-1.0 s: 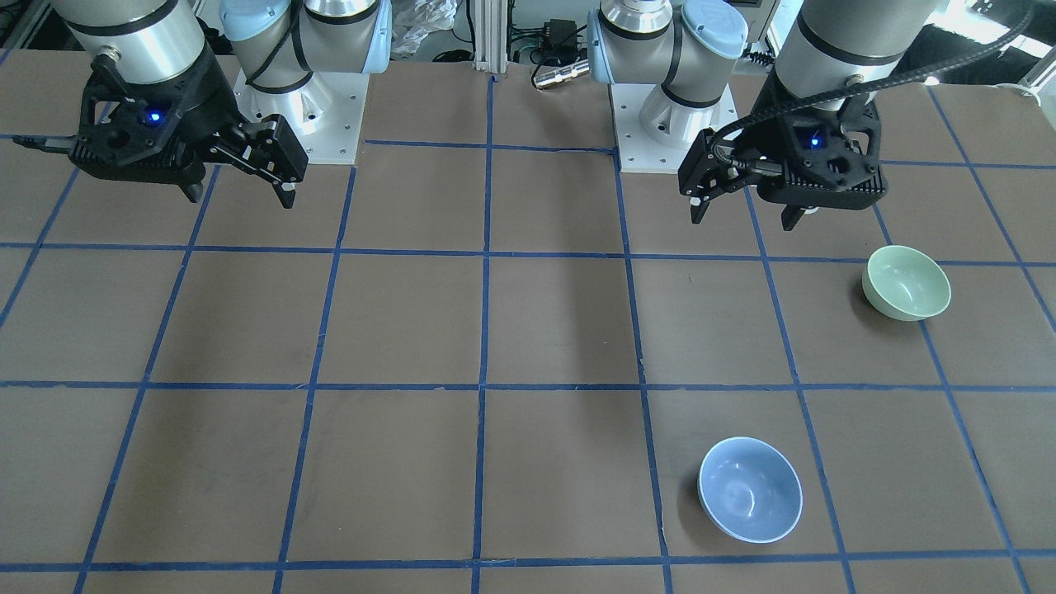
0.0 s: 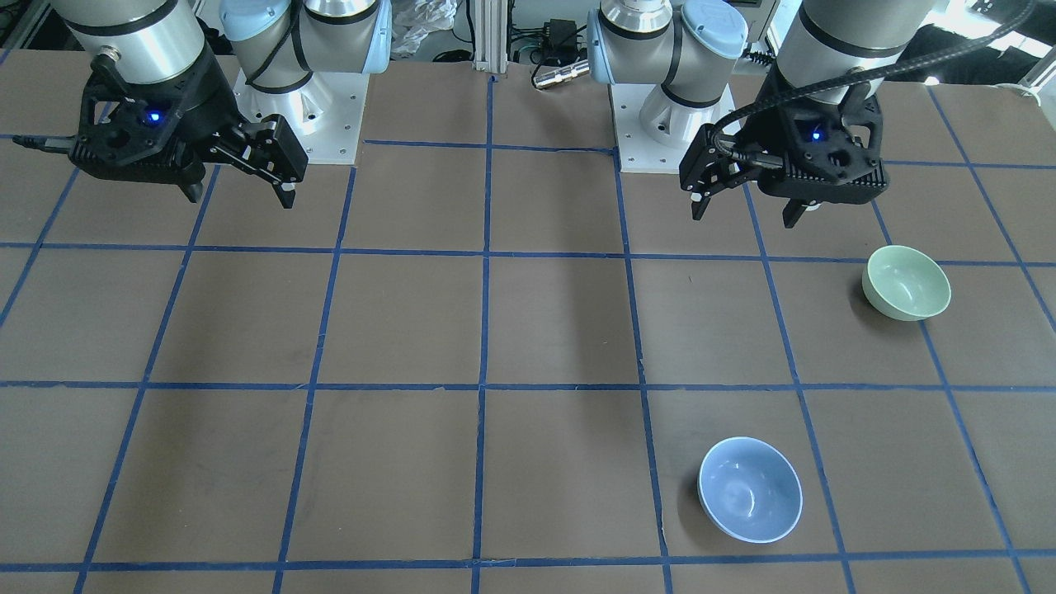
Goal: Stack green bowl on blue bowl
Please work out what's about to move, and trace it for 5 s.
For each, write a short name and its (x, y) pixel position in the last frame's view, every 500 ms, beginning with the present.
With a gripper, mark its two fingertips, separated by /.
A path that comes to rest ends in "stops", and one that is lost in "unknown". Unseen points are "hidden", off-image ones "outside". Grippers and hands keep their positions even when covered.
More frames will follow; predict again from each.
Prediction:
green bowl: (906, 284) (906, 284) (906, 284) (906, 284) (906, 284) (906, 284) (906, 284) (913, 290) (923, 298) (900, 336) (851, 392)
robot's left gripper: (781, 224)/(698, 217) (819, 243)/(740, 239) (941, 278)/(871, 276) (1024, 277)/(962, 275) (1009, 283)/(959, 278) (973, 288)/(929, 281) (954, 286)/(916, 275) (929, 284)/(925, 282) (944, 291)/(941, 290) (941, 340)/(939, 340) (878, 404)/(876, 404)

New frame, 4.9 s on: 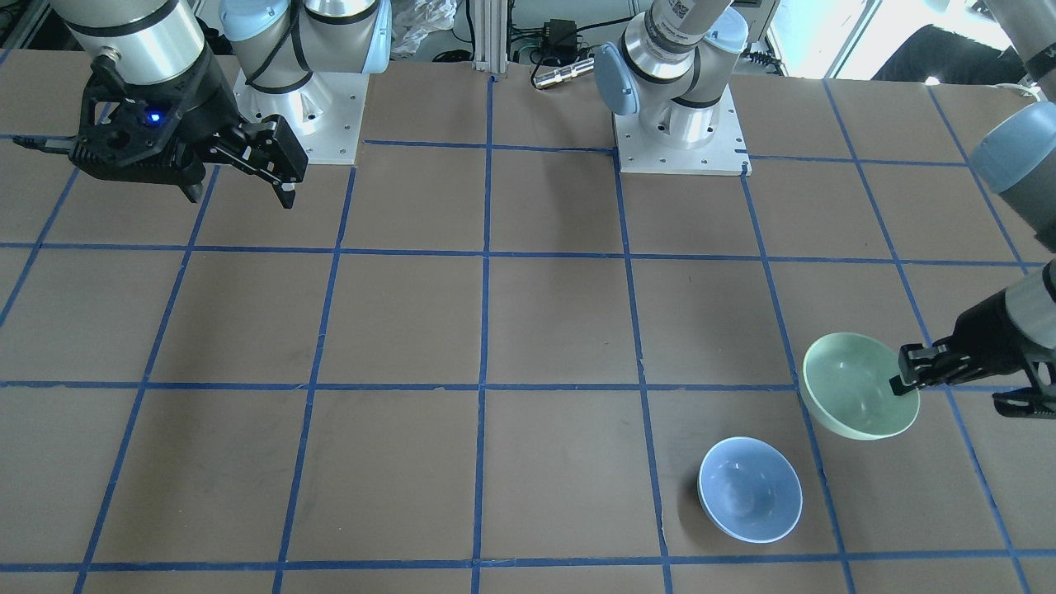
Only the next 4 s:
green bowl: (858, 386) (821, 421) (784, 455) (757, 481) stops
robot's left gripper: (891, 393)/(889, 392) (832, 449)/(829, 449) (814, 471)/(811, 472) (797, 471)/(794, 472) (825, 458)/(782, 463) (799, 392)/(725, 394) (763, 285)/(682, 283) (762, 230)/(681, 228) (766, 226)/(686, 228)

